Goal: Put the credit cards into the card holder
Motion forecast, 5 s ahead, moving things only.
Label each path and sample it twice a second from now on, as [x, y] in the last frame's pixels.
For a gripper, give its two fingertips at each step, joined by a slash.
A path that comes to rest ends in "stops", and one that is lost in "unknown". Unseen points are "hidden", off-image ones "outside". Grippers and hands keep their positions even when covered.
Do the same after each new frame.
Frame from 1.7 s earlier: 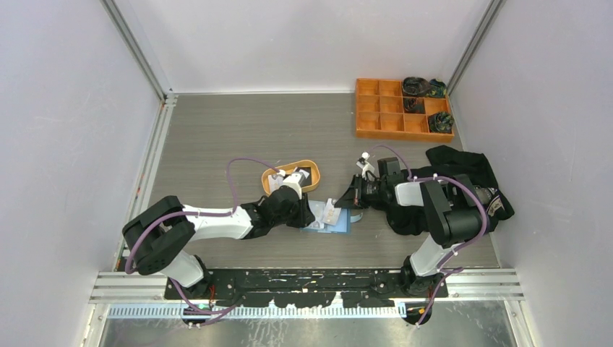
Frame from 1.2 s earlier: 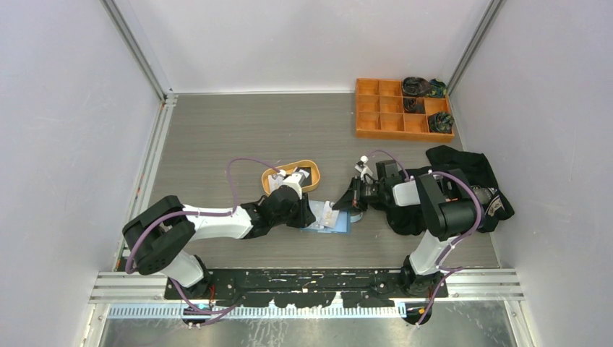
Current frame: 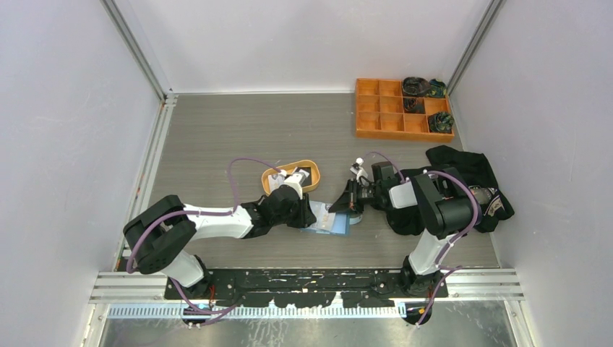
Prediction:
white credit card: [326, 218] hidden hidden hidden hidden hidden hidden hidden [314, 211] stops
robot's left gripper: [310, 218]/[315, 219] [312, 221]/[318, 222] [339, 217]/[345, 219] [335, 222]/[342, 224] [333, 217]/[344, 221] [331, 215]/[343, 219] [324, 215]/[336, 218] [321, 211]/[333, 214] [298, 212]/[306, 214] [287, 210]/[295, 210] [296, 212]/[303, 212]
robot's right gripper: [329, 211]/[330, 211] [327, 210]/[327, 210] [327, 210]/[327, 210] [326, 210]/[327, 210] [326, 210]/[327, 211] [325, 210]/[327, 211] [325, 210]/[328, 211] [325, 207]/[328, 208] [332, 198]/[332, 198] [332, 217]/[332, 217] [327, 214]/[327, 214]

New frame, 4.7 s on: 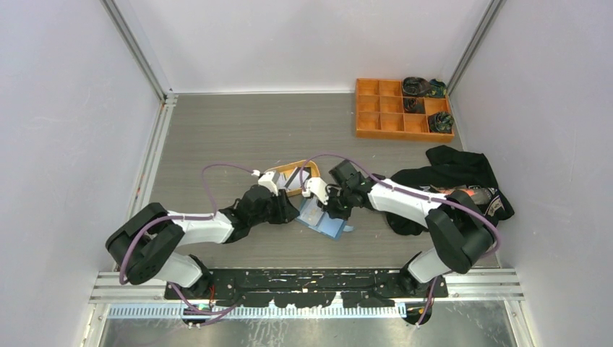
blue card holder: [323, 217] [324, 217] [325, 217] [325, 216] [326, 214] [327, 213] [329, 212] [328, 214] [327, 219] [334, 224] [335, 223]
robot's left gripper: [291, 212]/[298, 212] [297, 210]/[304, 210] [298, 210]/[305, 210] [298, 211]/[305, 210] [300, 213]/[306, 212] [300, 214]/[306, 213] [308, 216]/[313, 214] [308, 216]/[310, 216] [303, 216]/[307, 217] [314, 225]/[323, 230] [323, 231]/[340, 242]
robot's right gripper: [331, 216]/[331, 216] [325, 213]/[325, 213] [325, 210]/[325, 210] [327, 215]/[327, 215] [325, 213]/[325, 212] [329, 211]/[330, 210] [329, 217]/[330, 215] [328, 216]/[329, 213] [340, 197]/[343, 193] stops

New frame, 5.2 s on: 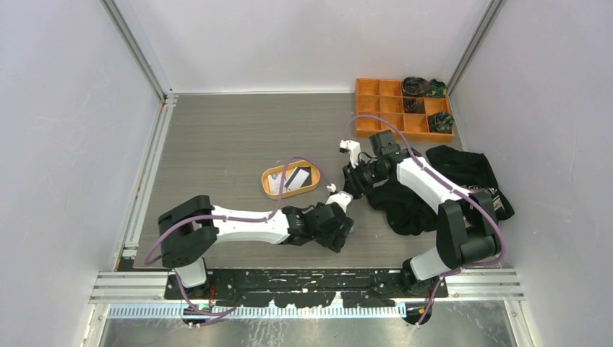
robot's left gripper: [325, 232]/[343, 242] [327, 231]/[341, 237] [309, 223]/[320, 224] [319, 219]/[330, 220] [320, 220]/[330, 221] [315, 227]/[321, 227] [316, 226]/[320, 226] [318, 228]/[322, 227] stops
robot's right gripper: [342, 198]/[344, 195] [340, 215]/[341, 213] [345, 214]/[347, 211] [348, 213]/[350, 205] [354, 215]/[354, 214] [334, 210]/[334, 207] [340, 200]/[350, 178] [346, 211]/[359, 202] [350, 213]/[353, 212] [352, 213]/[354, 212] [348, 207]/[348, 207]

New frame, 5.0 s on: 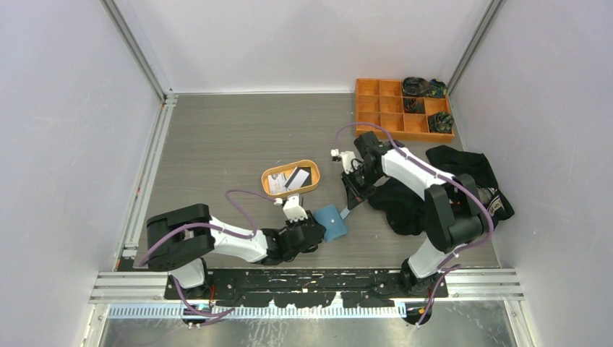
robot's left gripper: [320, 228]/[324, 227] [322, 233]/[327, 233] [316, 221]/[321, 221] [323, 215]/[323, 215] [325, 214]/[325, 214] [324, 215]/[325, 214] [325, 214]/[325, 214] [325, 215]/[325, 215] [321, 217]/[322, 217] [311, 223]/[311, 223] [288, 216]/[289, 216]
robot's right gripper: [349, 208]/[349, 208] [335, 208]/[335, 208] [338, 204]/[338, 204] [337, 205]/[337, 205] [334, 214]/[334, 214] stops

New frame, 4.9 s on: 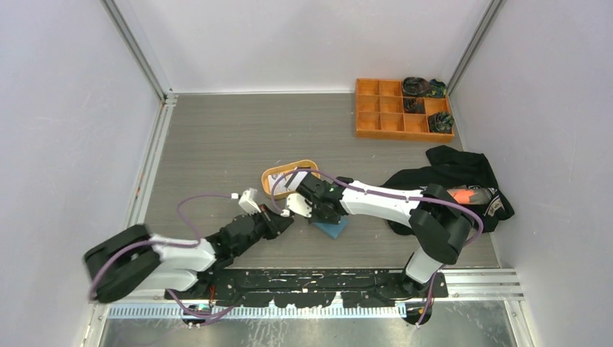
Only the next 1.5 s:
robot's left gripper: [291, 218]/[292, 218] [256, 216]/[257, 216] [255, 224]/[255, 223] [262, 222]/[263, 222]
robot's right gripper: [331, 218]/[331, 218] [332, 218]/[332, 218] [331, 219]/[331, 219] [330, 225]/[333, 205]

